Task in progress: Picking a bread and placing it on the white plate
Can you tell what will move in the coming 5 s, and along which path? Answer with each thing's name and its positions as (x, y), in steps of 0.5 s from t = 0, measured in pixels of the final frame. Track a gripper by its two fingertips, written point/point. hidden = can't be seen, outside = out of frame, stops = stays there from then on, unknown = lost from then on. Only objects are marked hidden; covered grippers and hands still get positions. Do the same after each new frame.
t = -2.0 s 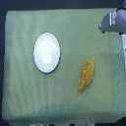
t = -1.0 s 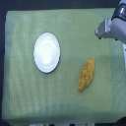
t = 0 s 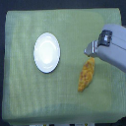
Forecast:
golden bread loaf: (86, 74) (86, 74) (86, 74) (86, 74) (86, 74) (86, 74) (86, 74) (86, 73) (86, 70) (87, 60) (76, 44)
robot gripper: (89, 56)/(104, 58) (86, 62)/(101, 63) (84, 66)/(99, 68) (82, 69)/(97, 70) (82, 71)/(96, 73) (82, 72)/(95, 73) (82, 71)/(94, 72) (83, 70)/(94, 71) (83, 67)/(94, 68) (83, 56)/(94, 58) (73, 40)/(84, 41)

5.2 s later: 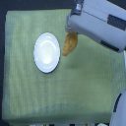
golden bread loaf: (71, 38) (54, 38) (48, 43) (45, 47) (44, 47) (43, 48) (46, 45) (48, 41) (49, 39) stops
robot gripper: (69, 33)/(79, 35) (51, 32)/(62, 34) (45, 38)/(55, 40) (41, 41)/(52, 43) (40, 42)/(51, 44) (39, 43)/(52, 44) (37, 43)/(52, 45) (37, 42)/(53, 44) (37, 37)/(54, 39) (42, 22)/(59, 24) (55, 17)/(73, 18)

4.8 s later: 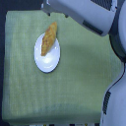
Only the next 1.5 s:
robot gripper: (49, 15)/(67, 17) (65, 19)/(82, 20) (88, 25)/(105, 26) (97, 36)/(115, 38)

